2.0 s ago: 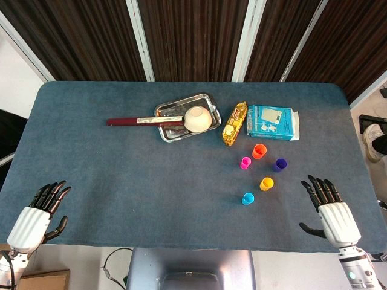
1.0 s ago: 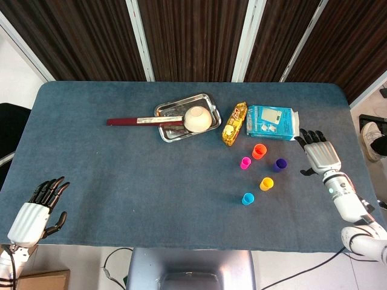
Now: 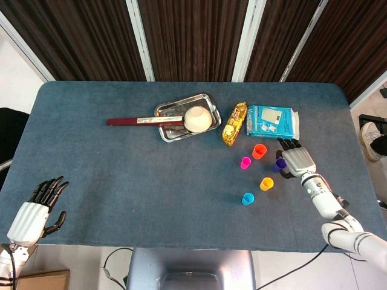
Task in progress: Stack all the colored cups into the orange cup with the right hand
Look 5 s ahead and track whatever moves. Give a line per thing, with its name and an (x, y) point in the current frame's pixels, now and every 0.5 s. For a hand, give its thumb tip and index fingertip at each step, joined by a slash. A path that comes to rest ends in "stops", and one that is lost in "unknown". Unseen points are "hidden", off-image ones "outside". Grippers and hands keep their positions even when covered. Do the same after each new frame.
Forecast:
purple cup: (280, 165) (278, 156) (268, 148) (264, 146) (261, 150) stops
yellow cup: (267, 184) (267, 184) (267, 184) (267, 184) (267, 184) (267, 184) (267, 184) (267, 183) (267, 166) (266, 145) (263, 147)
right robot hand: (280, 170)/(277, 158) (277, 162)/(275, 150) (267, 153)/(266, 141) (265, 151)/(262, 139) (264, 157)/(258, 130) (273, 187)/(260, 160) (272, 193)/(261, 174) (269, 189)/(263, 176) (268, 172)/(265, 159) (267, 151)/(265, 138) (264, 152)/(262, 138)

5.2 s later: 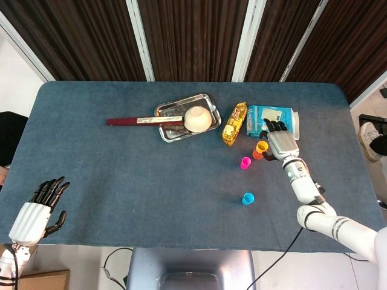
light blue cup: (248, 199) (248, 199) (248, 199) (248, 199) (248, 191) (254, 168) (262, 143) (262, 146) (260, 150) hidden hidden
right robot hand: (263, 153)/(260, 138) (262, 174)/(252, 145) (257, 204)/(242, 181) (250, 206)/(240, 191) (249, 197)/(242, 185) (253, 174)/(249, 163) (259, 149)/(259, 138) (260, 151)/(259, 136) (260, 155)/(255, 130) (254, 168)/(246, 145) (251, 170)/(246, 154)

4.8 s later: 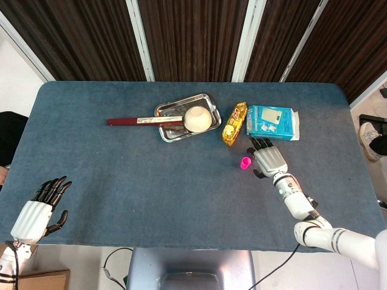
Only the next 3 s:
pink cup: (246, 163) (246, 163) (246, 162) (254, 144) (264, 145) (261, 149) (261, 149)
right robot hand: (254, 170)/(247, 152) (247, 169)/(243, 156) (245, 167)/(243, 155) (253, 150)/(253, 139) (263, 150)/(262, 139) (261, 153)/(258, 135) (274, 170)/(272, 136)

